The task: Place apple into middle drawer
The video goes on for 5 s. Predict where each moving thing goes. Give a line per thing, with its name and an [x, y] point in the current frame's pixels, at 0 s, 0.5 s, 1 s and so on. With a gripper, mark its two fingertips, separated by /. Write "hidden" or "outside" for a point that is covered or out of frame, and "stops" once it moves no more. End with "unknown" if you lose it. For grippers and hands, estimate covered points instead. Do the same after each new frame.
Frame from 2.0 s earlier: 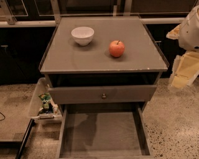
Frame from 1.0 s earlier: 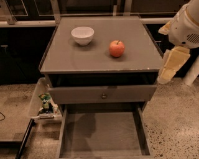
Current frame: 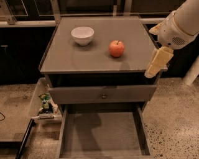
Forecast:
robot gripper with yellow fingers: [147, 76]/[149, 31] [137, 71]/[143, 30] [128, 65]/[135, 29] [123, 63]/[129, 30] [118, 61]/[123, 32] [115, 62]/[121, 34] [114, 63]/[119, 36] [112, 60]/[116, 40] [112, 57]/[114, 43] [112, 57]/[115, 44] [114, 59]/[117, 45]

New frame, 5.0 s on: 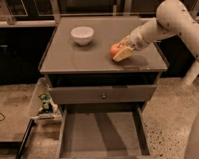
red apple: [118, 52] [124, 56] [132, 64] [134, 86] [135, 94] [131, 107] [127, 122] [126, 124] [123, 125] [119, 126] [116, 126]
robot gripper with yellow fingers: [114, 59]/[117, 45] [120, 65]/[123, 49] [127, 74]/[131, 55] [128, 96]/[134, 77] [129, 104]/[135, 84] [125, 115]/[131, 98] [123, 130]/[127, 114] [121, 132]/[126, 116] [118, 133]/[123, 118] [115, 134]/[119, 120] [112, 134]/[117, 120]

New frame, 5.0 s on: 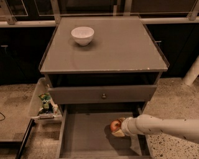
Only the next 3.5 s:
red apple: [116, 126] [113, 125] [112, 125] [112, 125] [112, 125] [113, 127] stops
robot gripper with yellow fingers: [112, 134]/[117, 120] [110, 132]/[115, 118] [109, 132]/[114, 118] [109, 132]/[114, 118] [109, 133]/[114, 118] [109, 139]/[117, 114] [109, 141]/[118, 113] [111, 142]/[120, 112]

